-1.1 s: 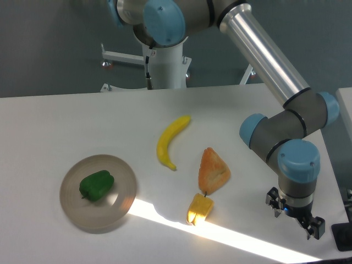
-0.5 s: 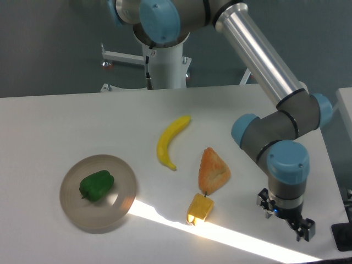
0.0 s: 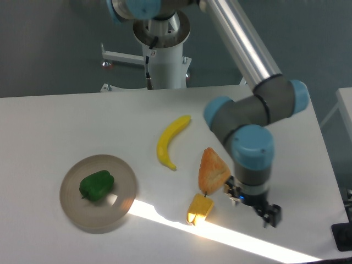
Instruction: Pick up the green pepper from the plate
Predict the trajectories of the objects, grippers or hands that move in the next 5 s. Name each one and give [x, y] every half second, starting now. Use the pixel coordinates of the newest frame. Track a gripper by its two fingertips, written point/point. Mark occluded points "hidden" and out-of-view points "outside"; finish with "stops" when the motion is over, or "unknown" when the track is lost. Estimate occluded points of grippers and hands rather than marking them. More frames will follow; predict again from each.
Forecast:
green pepper: [97, 185] [97, 185] [97, 185] [97, 185] [97, 185] [97, 185] [96, 186] [94, 187] [92, 189] [105, 192] [150, 190]
gripper: [269, 225]/[241, 205] [205, 204]/[176, 187] [140, 178]/[113, 163] [122, 183]/[95, 169] [119, 187]/[94, 171] [116, 189]/[92, 172] [112, 189]/[89, 172] [110, 189]/[88, 173] [103, 188]/[92, 179] [105, 190]/[94, 181] [165, 187]/[153, 178]

